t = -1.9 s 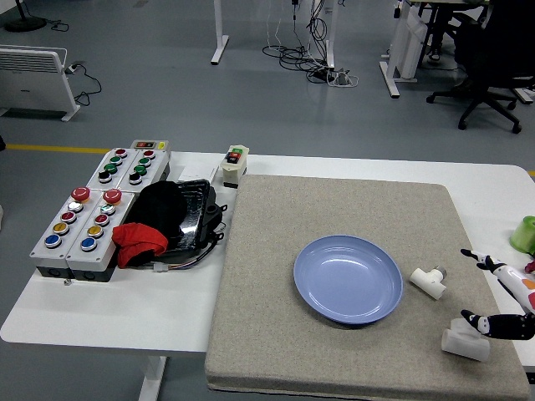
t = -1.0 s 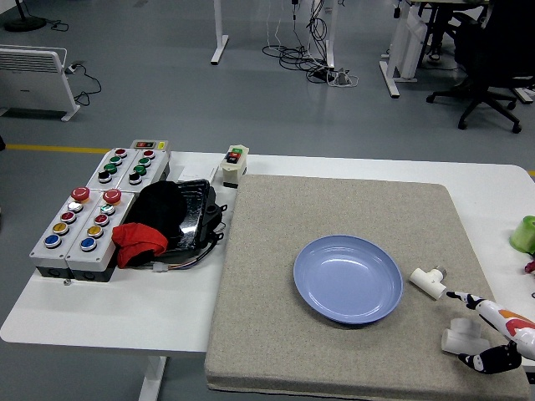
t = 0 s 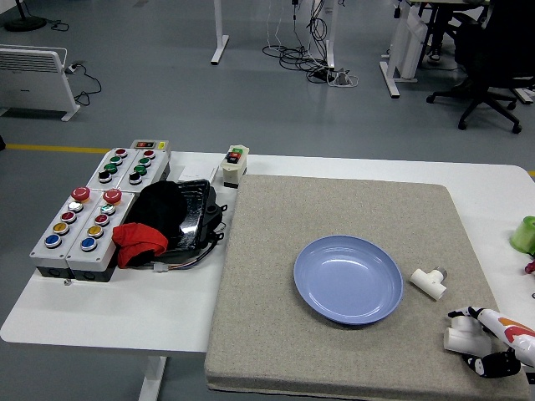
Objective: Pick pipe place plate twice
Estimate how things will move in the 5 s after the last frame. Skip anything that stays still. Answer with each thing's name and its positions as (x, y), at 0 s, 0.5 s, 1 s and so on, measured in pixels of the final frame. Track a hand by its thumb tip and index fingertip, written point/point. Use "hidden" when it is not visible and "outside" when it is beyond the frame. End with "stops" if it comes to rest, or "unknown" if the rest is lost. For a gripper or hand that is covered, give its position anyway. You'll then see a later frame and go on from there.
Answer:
large white T-shaped pipe fitting: (467, 338) (463, 321) (431, 292) (385, 254) (367, 261) (368, 271) (368, 274) stops
small white pipe tee with metal end: (429, 282) (429, 282) (429, 282) (429, 282) hidden hidden hidden (429, 282) (431, 280) (430, 277) (429, 265)
five-fingered robot hand: (463, 356)/(449, 314) (458, 339)/(445, 299) (426, 309)/(414, 270) (381, 272)/(369, 234) (364, 278)/(349, 244) (367, 287)/(350, 250) (396, 280)/(386, 232) (421, 286)/(417, 234) (427, 295)/(425, 246) (425, 292)/(420, 251) (424, 280)/(418, 247)
human hand on the left: outside outside outside (4, 40)/(1, 44) (74, 25)/(81, 44) (129, 61)/(125, 71) (140, 39)/(136, 46) (143, 28)/(140, 33) (132, 31)/(130, 33) outside outside
human hand on the right: outside outside (38, 55)/(43, 59) (81, 42)/(86, 48) (122, 40)/(127, 44) (181, 33)/(184, 37) outside outside outside outside outside

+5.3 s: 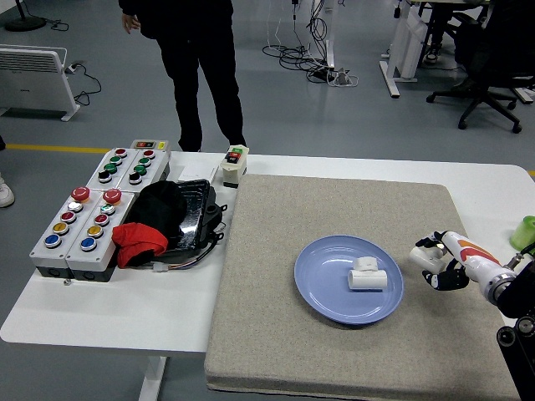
large white T-shaped pipe fitting: (368, 276) (368, 276) (368, 276) (368, 276) (368, 276) (368, 276) (368, 276) (368, 276) (370, 275) (375, 269) (455, 301)
small white pipe tee with metal end: (429, 258) (369, 252) (336, 268) (330, 279) (330, 282) (330, 282) (330, 282) (330, 282) (334, 281) (338, 273) (423, 299)
five-fingered robot hand: (424, 273)/(416, 244) (367, 267)/(354, 238) (336, 284)/(319, 257) (333, 293)/(311, 259) (334, 292)/(311, 248) (345, 263)/(331, 215) (413, 209)/(412, 176) (456, 209)/(470, 178) (484, 215)/(487, 187) (496, 215)/(494, 191) (502, 215)/(497, 193)
human hand on the left: (139, 27)/(130, 34) (145, 25)/(135, 33) (168, 28)/(159, 36) (178, 38)/(172, 46) (192, 61)/(187, 71) (218, 87)/(213, 95) (267, 89)/(265, 96) (343, 166)/(335, 175) (365, 250)/(359, 272) (365, 260)/(363, 284) (445, 288)/(449, 310)
human hand on the right: outside outside outside outside outside outside (391, 93)/(383, 104) outside outside (478, 139)/(471, 148) (473, 132)/(467, 141)

